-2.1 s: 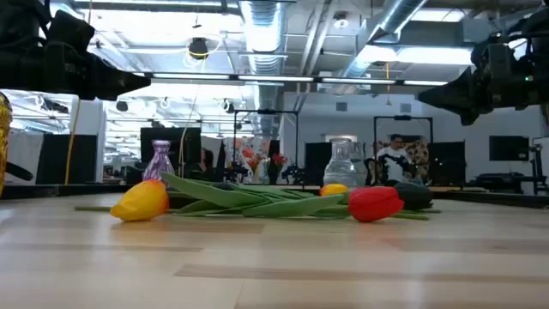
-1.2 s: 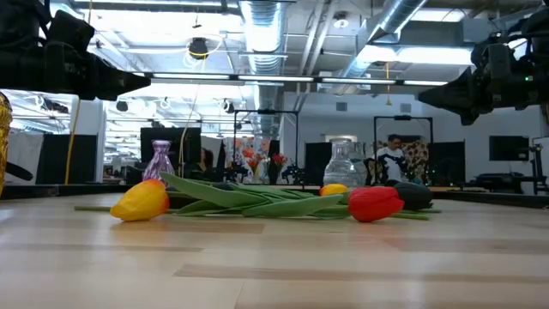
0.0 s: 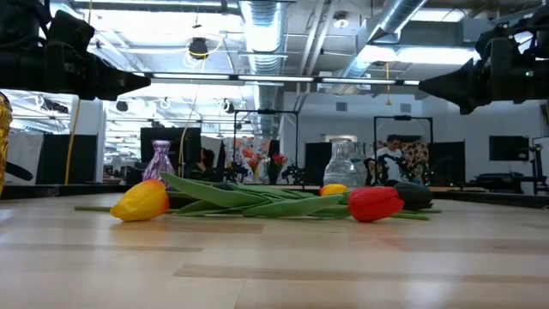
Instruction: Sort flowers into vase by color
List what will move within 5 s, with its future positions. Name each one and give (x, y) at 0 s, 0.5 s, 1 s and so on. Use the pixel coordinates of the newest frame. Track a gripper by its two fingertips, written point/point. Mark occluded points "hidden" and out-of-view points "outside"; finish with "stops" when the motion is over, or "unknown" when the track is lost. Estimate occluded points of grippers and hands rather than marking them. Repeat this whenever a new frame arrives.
robot's right gripper: (418, 88)/(418, 89) (420, 66)/(417, 80) (413, 48)/(411, 66) (354, 67)/(357, 78) (306, 101)/(311, 106) (282, 144)/(286, 143) (277, 179)/(281, 176) (281, 196)/(285, 191) (283, 196)/(286, 191) (294, 199)/(295, 195) (308, 213)/(308, 210)

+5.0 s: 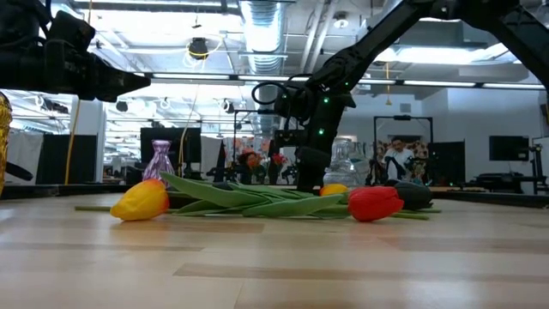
red tulip: hidden hidden hidden (273, 173) (280, 130) (289, 77) (299, 51) (312, 69) (309, 82) (312, 92) (316, 98)
robot's right gripper: (308, 213)/(308, 210) (307, 206)/(307, 205) (300, 195)/(300, 195) (293, 175)/(293, 175) (284, 133)/(284, 133) (293, 63)/(293, 63) (311, 56)/(312, 56) (315, 80)/(315, 80) (314, 94)/(314, 94) (319, 108)/(320, 108) (321, 112)/(321, 112)

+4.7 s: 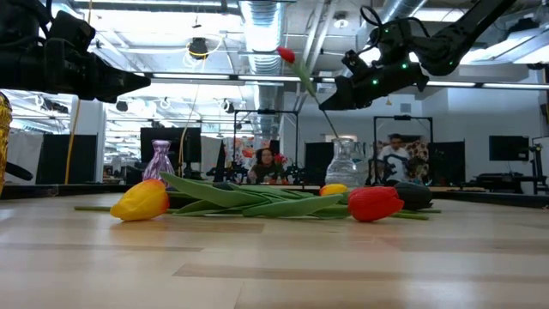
red tulip: (315, 97) (316, 99) (320, 105) (325, 112) stops
robot's left gripper: (149, 84)/(149, 84) (149, 84)/(149, 84) (149, 84)/(149, 84) (150, 85)/(150, 84) (151, 61)/(150, 57) (171, 68)/(171, 64) (213, 88)/(213, 86) (251, 119)/(251, 120) (260, 165)/(259, 168) (256, 171)/(256, 174) (258, 184)/(258, 187)
robot's right gripper: (320, 109)/(320, 109) (320, 112)/(321, 112) (319, 113)/(323, 113) (335, 113)/(342, 113) (360, 99)/(366, 102) (358, 92)/(363, 96) (357, 91)/(362, 95) (359, 94)/(363, 98) stops

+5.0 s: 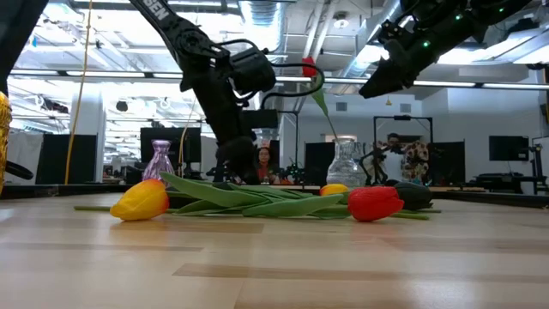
yellow tulip: (268, 194) (268, 194) (266, 172) (265, 149) (254, 116) (221, 69) (198, 46) (200, 57) (201, 63) (185, 65) (179, 73)
robot's left gripper: (258, 184)/(258, 187) (255, 192)/(255, 196) (256, 194)/(256, 196) (258, 177)/(258, 177) (255, 116)/(255, 116) (224, 61)/(224, 61) (200, 49)/(200, 49) (207, 60)/(207, 60) (208, 66)/(208, 66) (184, 62)/(184, 61) (186, 75)/(186, 75)

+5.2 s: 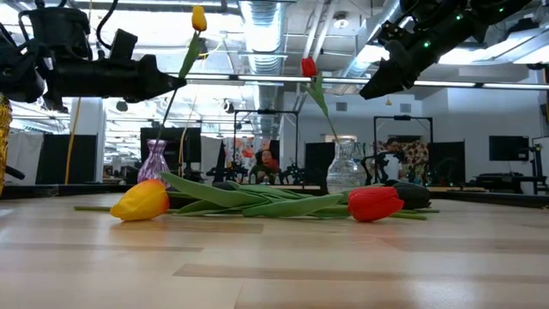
yellow tulip: (181, 78) (178, 82) (180, 90) (179, 93) (178, 97) (178, 101) stops
robot's left gripper: (187, 83)/(187, 83) (184, 86)/(186, 86) (184, 95)/(185, 95) (184, 100)/(186, 100) (181, 102)/(189, 99) (182, 101)/(191, 97) (179, 83)/(188, 78) (174, 61)/(179, 54) (177, 78)/(181, 72) (177, 83)/(182, 76) (177, 85)/(182, 78)
robot's right gripper: (360, 96)/(364, 99) (360, 96)/(364, 99) (360, 96)/(364, 99) (360, 96)/(364, 99) (360, 96)/(364, 99) (357, 89)/(360, 95) (337, 89)/(338, 95) (312, 135)/(314, 137) (311, 187)/(312, 185) (306, 203)/(307, 201) (300, 174)/(301, 175)

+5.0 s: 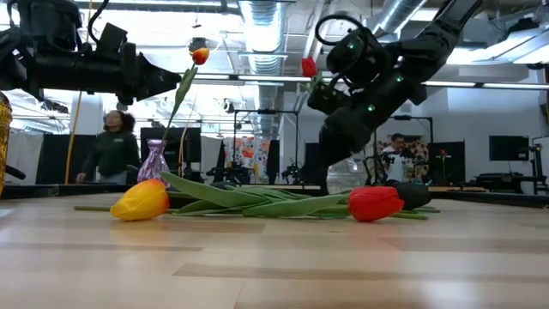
black tulip: (302, 197) (302, 197) (302, 197) (302, 197) (297, 193) (287, 133) (276, 69) (273, 24) (273, 10) stops
robot's left gripper: (177, 85)/(182, 78) (178, 87)/(182, 80) (178, 88)/(182, 81) (178, 88)/(182, 81) (178, 88)/(182, 81) (179, 86)/(182, 79) (184, 60)/(179, 50) (199, 30)/(195, 18) (252, 17)/(254, 5) outside outside
robot's right gripper: (300, 174)/(301, 175) (305, 187)/(305, 186) (307, 202)/(307, 200) (308, 202)/(308, 202) (305, 190)/(305, 190) (294, 133)/(294, 133) (273, 62)/(273, 62) (273, 25)/(273, 26) (272, 10)/(272, 10) stops

